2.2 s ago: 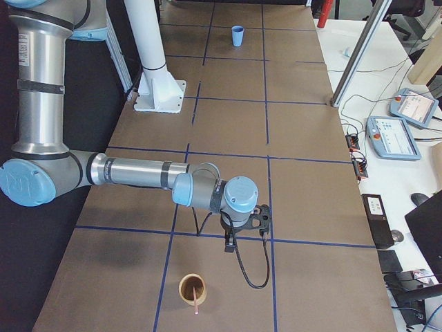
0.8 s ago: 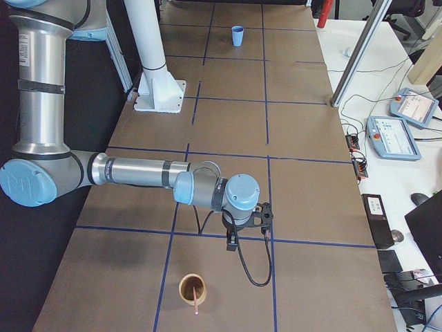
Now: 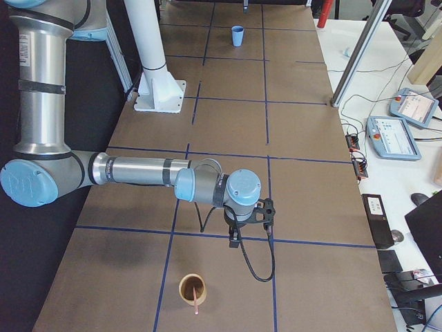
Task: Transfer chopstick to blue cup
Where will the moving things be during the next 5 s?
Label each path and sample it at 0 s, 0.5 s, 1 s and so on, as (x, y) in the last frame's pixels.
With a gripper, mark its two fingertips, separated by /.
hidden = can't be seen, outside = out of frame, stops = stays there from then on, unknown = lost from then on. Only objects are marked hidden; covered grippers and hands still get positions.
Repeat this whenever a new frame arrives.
blue cup: (238, 36) (238, 36) (238, 36) (237, 36) (237, 36) (238, 34) (241, 54) (243, 75) (242, 83) (240, 89) (240, 91)
robot's left gripper: (245, 6)/(246, 11) (240, 18)/(241, 24) (236, 24)/(237, 30) (235, 28)/(236, 33) (236, 33)/(236, 33) (238, 29)/(238, 29) (242, 39)/(242, 39) (240, 66)/(241, 66) (240, 83)/(240, 84) (238, 85)/(238, 86) (237, 85)/(238, 88)

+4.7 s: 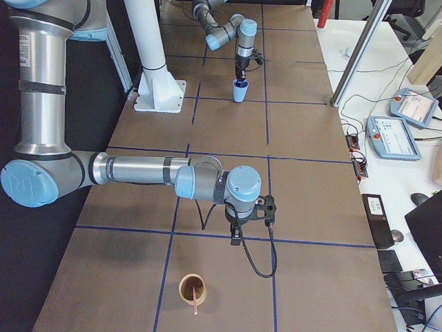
tan wooden cup: (193, 290) (193, 290) (193, 290) (193, 290) (193, 290) (193, 290) (193, 290) (193, 290) (193, 290) (188, 291) (183, 293)
robot's left gripper: (238, 86)/(238, 86) (237, 83)/(239, 89) (239, 73)/(243, 81) (237, 52)/(241, 58) (246, 39)/(250, 45) (248, 37)/(253, 42) stops
robot's right gripper: (236, 213)/(235, 238) (238, 210)/(239, 235) (245, 204)/(247, 229) (245, 206)/(246, 231) (230, 222)/(228, 248) (214, 252)/(207, 281) (206, 265)/(196, 295) (199, 277)/(186, 307) (197, 284)/(184, 314) (198, 296)/(187, 322) (196, 306)/(193, 313)

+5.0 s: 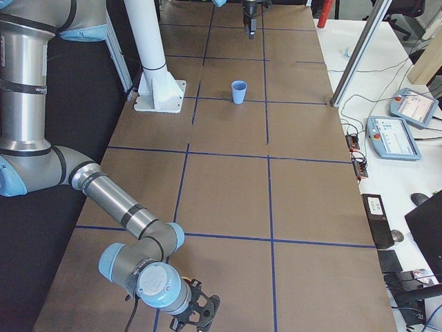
pink chopstick: hidden hidden hidden (229, 265) (244, 194) (260, 120) (270, 62) (259, 63) (249, 64) (249, 71) (249, 77)
robot's left gripper: (247, 35)/(251, 40) (247, 35)/(251, 40) (247, 35)/(251, 40) (247, 35)/(251, 40) (248, 34)/(251, 40) (254, 25)/(256, 32) (257, 16)/(259, 23) (257, 12)/(258, 19) stops
robot's right gripper: (196, 305)/(192, 314) (211, 312)/(210, 314) (235, 304)/(234, 307) (262, 230)/(261, 233) (302, 127)/(301, 128) (294, 78)/(294, 79) (282, 57)/(282, 58) (270, 56)/(270, 57) (258, 57)/(258, 58) (251, 60)/(251, 61) (249, 62)/(250, 66)

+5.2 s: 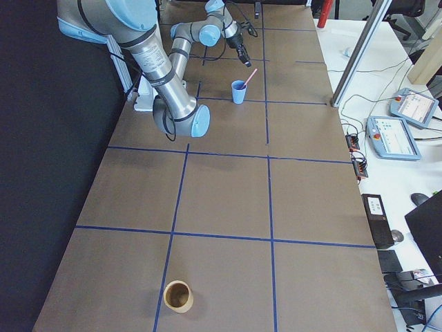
robot's left gripper: (256, 12)/(257, 19) (258, 8)/(257, 15) outside/(257, 6) outside outside outside outside outside outside/(249, 1) stops
robot's right gripper: (248, 59)/(250, 67) (253, 61)/(254, 72) (265, 84)/(269, 97) (270, 129)/(278, 145) (261, 182)/(270, 203) (252, 198)/(259, 219) (254, 194)/(254, 218) (255, 197)/(254, 221) (252, 201)/(252, 225) (252, 203)/(251, 227) (249, 212)/(249, 236)

